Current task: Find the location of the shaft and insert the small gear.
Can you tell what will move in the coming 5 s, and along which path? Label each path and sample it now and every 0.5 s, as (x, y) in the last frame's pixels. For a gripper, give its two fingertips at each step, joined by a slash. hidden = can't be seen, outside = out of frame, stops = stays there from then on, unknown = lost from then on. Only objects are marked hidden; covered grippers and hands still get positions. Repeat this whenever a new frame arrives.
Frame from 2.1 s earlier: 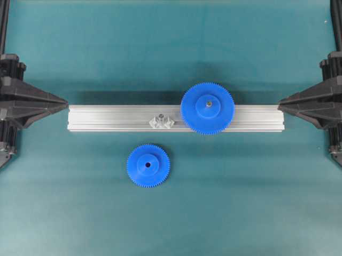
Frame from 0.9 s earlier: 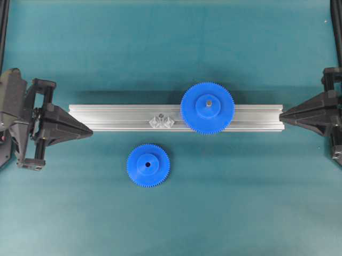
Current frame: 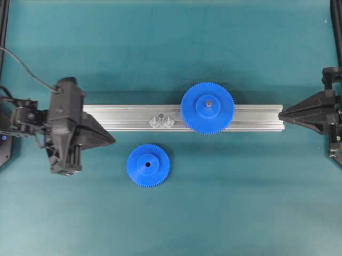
left gripper: (115, 140)/(115, 142) (129, 146)/(129, 149) (140, 155)/(140, 158) (146, 159)/(146, 163) (147, 158)/(147, 168) (148, 156)/(148, 171) (148, 153)/(148, 173) stops

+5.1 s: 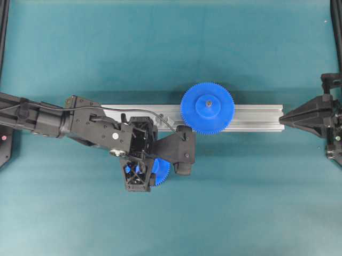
small blue gear: (148, 165) (148, 165) (148, 162) (151, 159) (155, 156) (159, 147) (161, 132) (164, 120) (164, 120) (164, 121) (163, 118)
left gripper: (148, 154)/(148, 175) (148, 156)/(148, 175) (148, 152)/(148, 172) (151, 149)/(151, 170) (155, 145)/(155, 167) (158, 136)/(158, 158) (161, 121)/(161, 144) (163, 108)/(163, 131) (163, 109)/(163, 131) (164, 110)/(164, 131) (163, 107)/(163, 129)

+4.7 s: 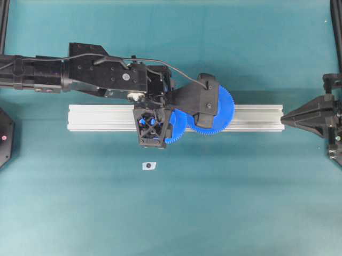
left gripper: (164, 110)/(164, 131) (162, 106)/(162, 127) (162, 105)/(162, 126) (162, 106)/(162, 126) (162, 103)/(162, 125) (162, 100)/(162, 125) (162, 100)/(162, 126) (162, 102)/(162, 128) (161, 103)/(161, 129) (159, 99)/(159, 127) (158, 98)/(158, 125)

